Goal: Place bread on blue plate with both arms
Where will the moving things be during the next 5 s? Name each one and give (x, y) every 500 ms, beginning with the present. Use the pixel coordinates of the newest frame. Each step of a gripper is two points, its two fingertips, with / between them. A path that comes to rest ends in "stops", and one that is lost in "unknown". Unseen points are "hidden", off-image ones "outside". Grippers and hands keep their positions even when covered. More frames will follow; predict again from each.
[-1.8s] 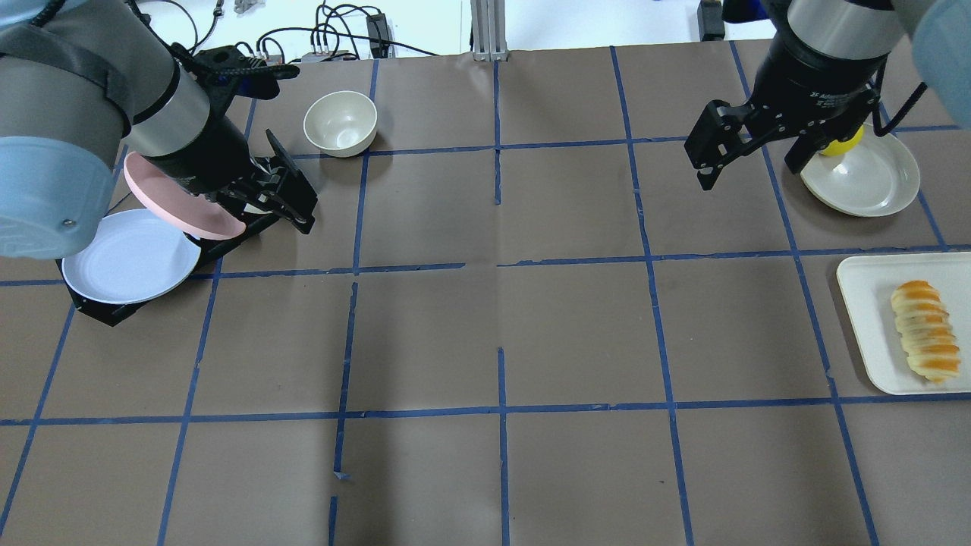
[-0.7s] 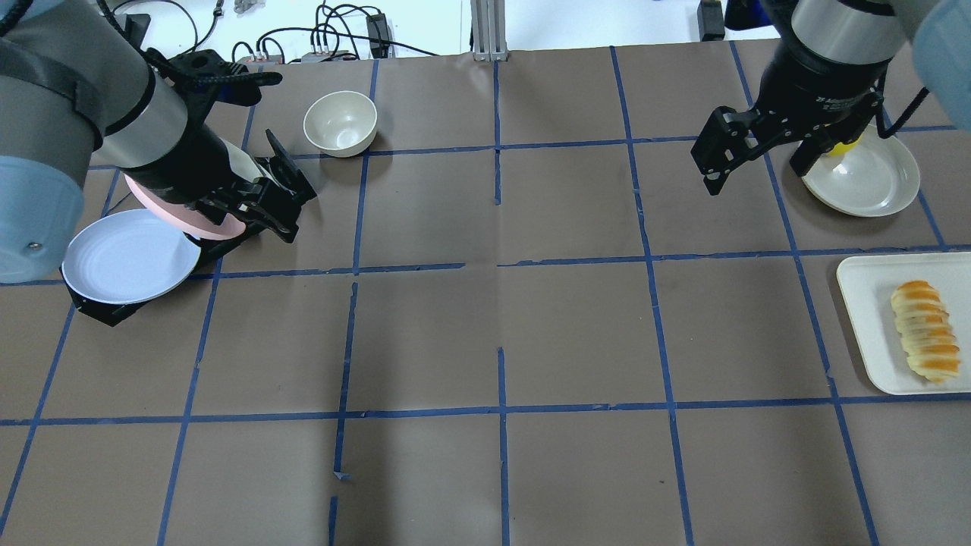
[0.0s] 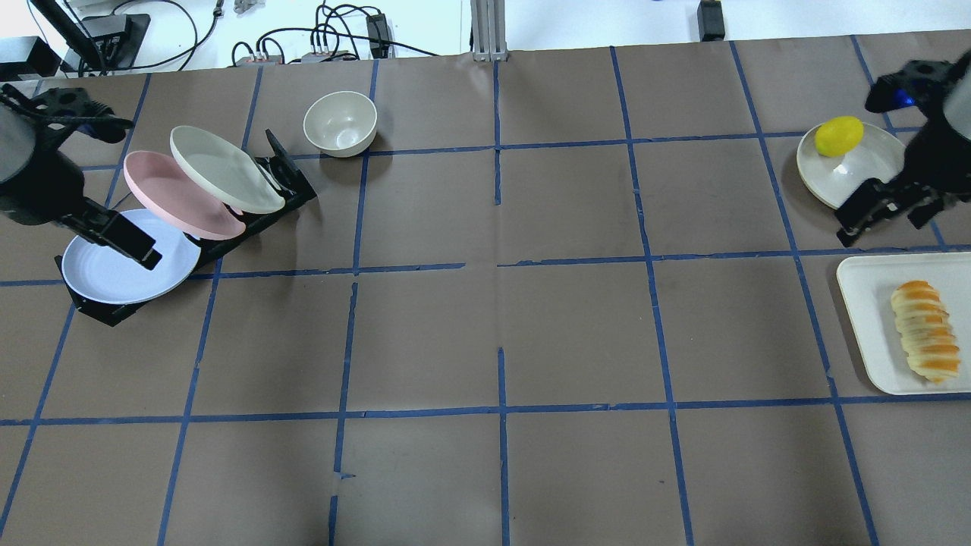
blue plate: (131, 256) (131, 256) (131, 256) (131, 256) (131, 256) (131, 257) (131, 257) (127, 253) (114, 243) (92, 240) (152, 224)
striped bread roll: (925, 331) (925, 331) (925, 331) (925, 331) (925, 331) (931, 322) (951, 286) (964, 227) (921, 198) (837, 212) (788, 239)
robot's left gripper: (89, 240)/(142, 264) (24, 252)/(66, 271) (42, 230)/(75, 244) (86, 228)/(113, 240) (88, 222)/(115, 235) (92, 221)/(119, 233) (106, 229)/(125, 239) (105, 220)/(106, 221) (90, 208)/(92, 209) (65, 202)/(66, 203) (97, 188)/(99, 188)
robot's right gripper: (858, 250)/(925, 235) (895, 300)/(958, 294) (918, 319)/outside (911, 318)/(967, 321) (907, 319)/(951, 320) (921, 313)/(929, 313) (949, 280)/(957, 279) outside (926, 177)/(935, 174) (822, 194)/(831, 192) (768, 223)/(777, 223)

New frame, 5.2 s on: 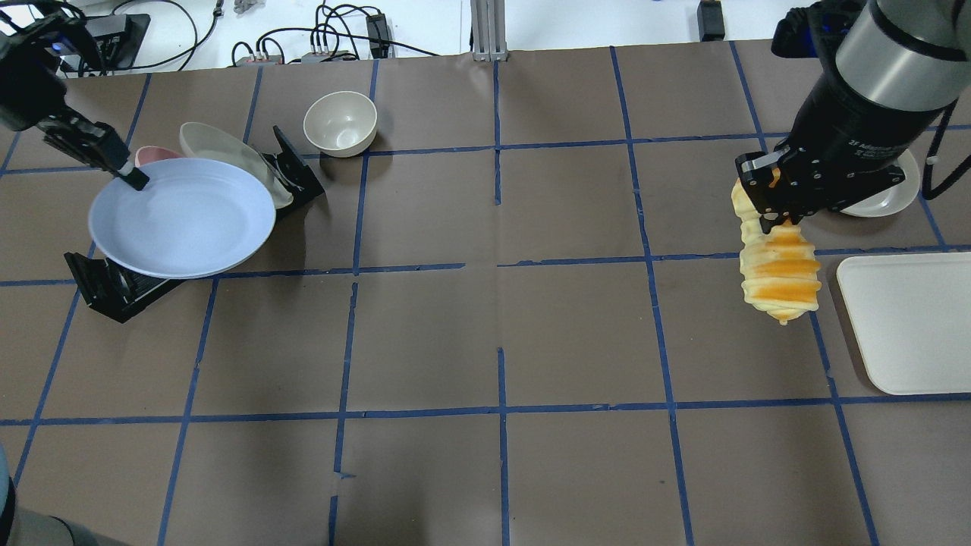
blue plate: (182, 217) (294, 214) (405, 211) (475, 228) (500, 267) (494, 298) stops
striped bread roll: (775, 249) (775, 250) (775, 251) (770, 254) (759, 260) (748, 261) (673, 254) (591, 265) (538, 276) (523, 282) (508, 288)
robot's left gripper: (143, 184)/(145, 184) (266, 183)/(269, 183) (363, 190)/(366, 189) (428, 224)/(431, 223) (443, 264)/(448, 262) (417, 274)/(461, 259) (312, 225)/(370, 222) (227, 217)/(291, 215) (203, 219)/(273, 209) (209, 225)/(279, 209) (203, 219)/(273, 202)
robot's right gripper: (766, 228)/(775, 228) (769, 234)/(778, 233) (767, 233)/(776, 233) (761, 232)/(770, 232) (748, 239)/(757, 239) (740, 238)/(748, 238) (671, 231)/(678, 230) (573, 243)/(579, 242) (513, 256)/(518, 254) (496, 270)/(501, 268) (492, 271)/(497, 269)

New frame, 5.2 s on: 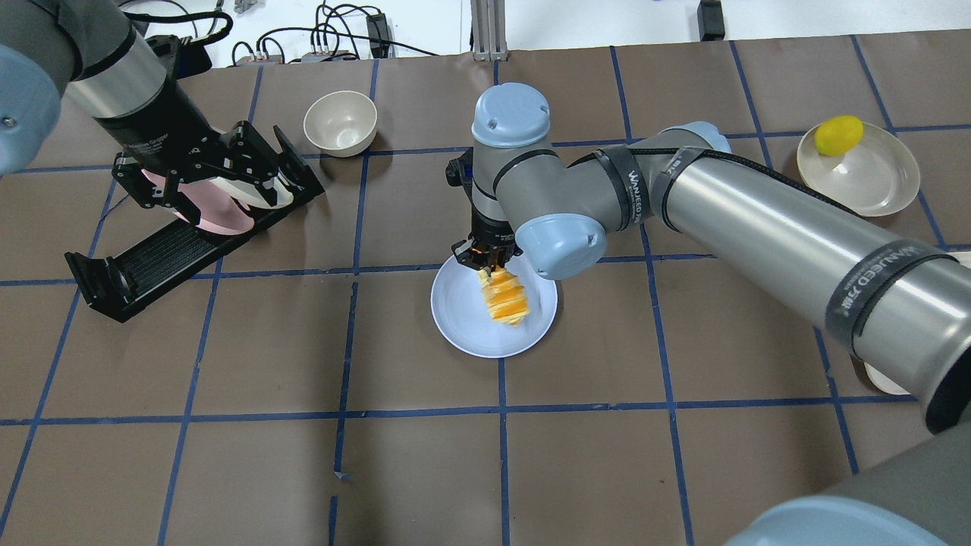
robot's left gripper: (205, 218)/(275, 201) (207, 214)/(276, 197) (207, 208)/(275, 192) (211, 211)/(279, 195) (222, 217)/(290, 200) (229, 217)/(300, 205) (251, 221)/(323, 210) (253, 222)/(324, 212) (255, 230)/(326, 219) stops
robot's right gripper: (489, 272)/(498, 269) (473, 280)/(517, 264) (480, 248)/(533, 230) (546, 194)/(606, 183) (636, 170)/(707, 163) (670, 187)/(751, 182) (684, 201)/(767, 195) stops

